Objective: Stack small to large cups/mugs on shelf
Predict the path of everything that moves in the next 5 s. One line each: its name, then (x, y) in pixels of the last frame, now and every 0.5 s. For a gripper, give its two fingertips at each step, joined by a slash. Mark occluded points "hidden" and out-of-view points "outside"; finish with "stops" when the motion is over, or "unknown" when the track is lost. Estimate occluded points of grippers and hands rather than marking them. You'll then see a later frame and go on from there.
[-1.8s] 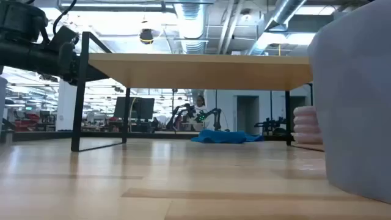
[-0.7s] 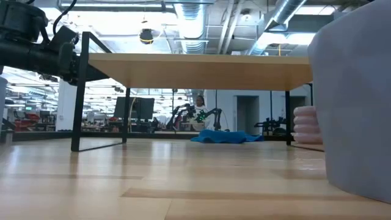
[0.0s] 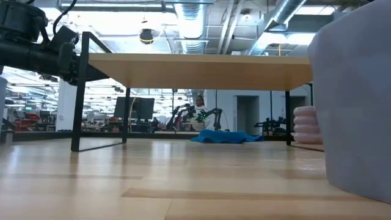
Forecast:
robot's right gripper: (301, 74)/(303, 76) (301, 74)/(303, 76) (301, 74)/(303, 76) (301, 74)/(303, 76) (301, 74)/(303, 76) (301, 74)/(303, 76) (301, 74)/(303, 76) (301, 74)/(303, 75) (309, 28)/(311, 32) (306, 25)/(310, 25) (324, 61)/(329, 59)

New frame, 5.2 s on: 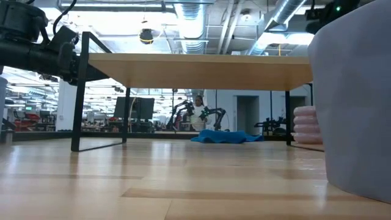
pink ribbed mug: (310, 125) (310, 125) (310, 125) (310, 125) (310, 125) (310, 125) (310, 125) (310, 125) (308, 122) (306, 117) (302, 95)
robot's right gripper: (321, 58)/(325, 57) (312, 69)/(319, 70) (314, 93)/(321, 93) (311, 111)/(317, 110) (310, 113)/(315, 112) (314, 114)/(319, 112) (313, 114)/(318, 113) (318, 127)/(323, 125) (317, 124)/(318, 124) (315, 116)/(317, 115) (310, 95)/(311, 95)

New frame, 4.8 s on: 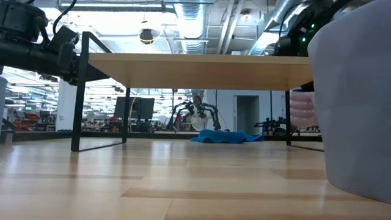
pink ribbed mug: (305, 109) (296, 75) (280, 43) (270, 22) (261, 22) (270, 30) (278, 32) (280, 33) stops
robot's right gripper: (313, 106)/(315, 106) (301, 74)/(303, 74) (289, 44)/(291, 44) (278, 23)/(280, 24) (272, 28)/(273, 29) (280, 40)/(282, 41) (292, 42)/(293, 43) (291, 45)/(292, 46) (289, 50)/(290, 51) stops

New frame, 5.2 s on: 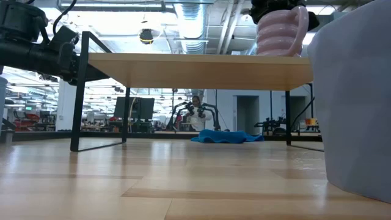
robot's right gripper: (288, 49)/(292, 51) (288, 49)/(292, 51) (289, 48)/(292, 50) (289, 48)/(292, 50) (287, 46)/(293, 51) (277, 39)/(287, 46) (263, 15)/(273, 25) (252, 3)/(260, 7) outside outside outside

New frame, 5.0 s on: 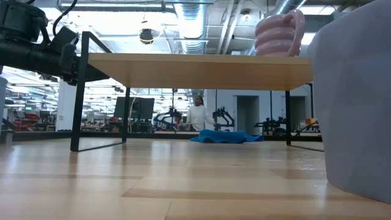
robot's right gripper: outside outside outside outside outside outside outside outside outside outside outside/(383, 22)

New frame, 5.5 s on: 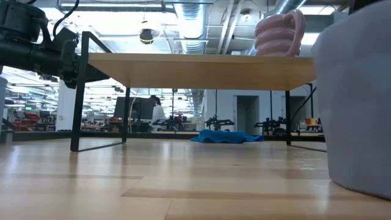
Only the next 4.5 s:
pale grey faceted cup: (360, 103) (361, 104) (361, 104) (361, 103) (362, 102) (365, 101) (370, 99) (363, 65) (353, 13) hidden
robot's right gripper: outside (380, 36)/(372, 51) (366, 44)/(360, 56) (378, 57)/(371, 69) outside/(387, 85) outside/(386, 84) outside/(390, 78) (385, 43)/(384, 46) outside outside

